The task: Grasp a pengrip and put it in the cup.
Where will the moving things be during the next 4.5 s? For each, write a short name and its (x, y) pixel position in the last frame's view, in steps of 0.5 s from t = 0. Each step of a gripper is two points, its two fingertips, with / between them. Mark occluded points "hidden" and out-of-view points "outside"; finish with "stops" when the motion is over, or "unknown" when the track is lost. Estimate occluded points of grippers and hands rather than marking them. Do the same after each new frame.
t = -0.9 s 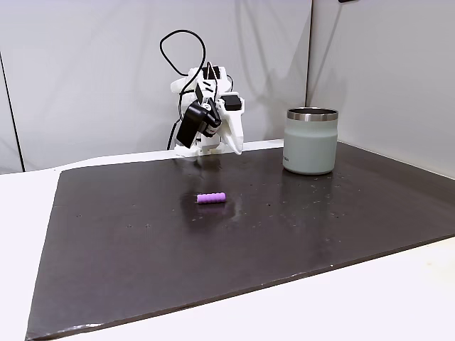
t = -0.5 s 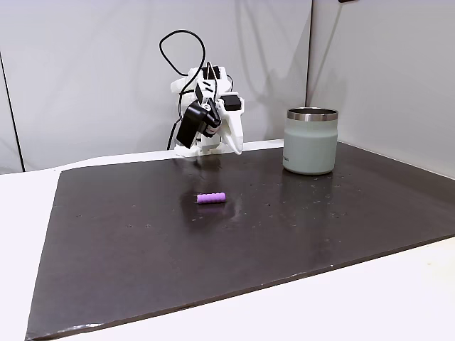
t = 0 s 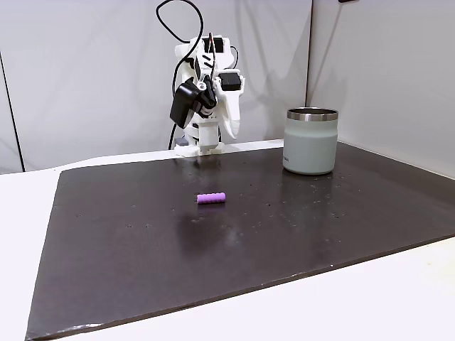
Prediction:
purple pen grip: (211, 198) (211, 198) (211, 198) (211, 198) (208, 197) (223, 174) (269, 122) (303, 91) hidden hidden
white robot gripper: (233, 138)/(235, 138) (225, 156)/(227, 157) (216, 173)/(220, 174) (208, 187)/(217, 190) (206, 195)/(213, 200) (221, 174)/(224, 176) (266, 123)/(271, 123) (299, 93)/(306, 91) (305, 95)/(324, 88) (305, 97)/(336, 85)

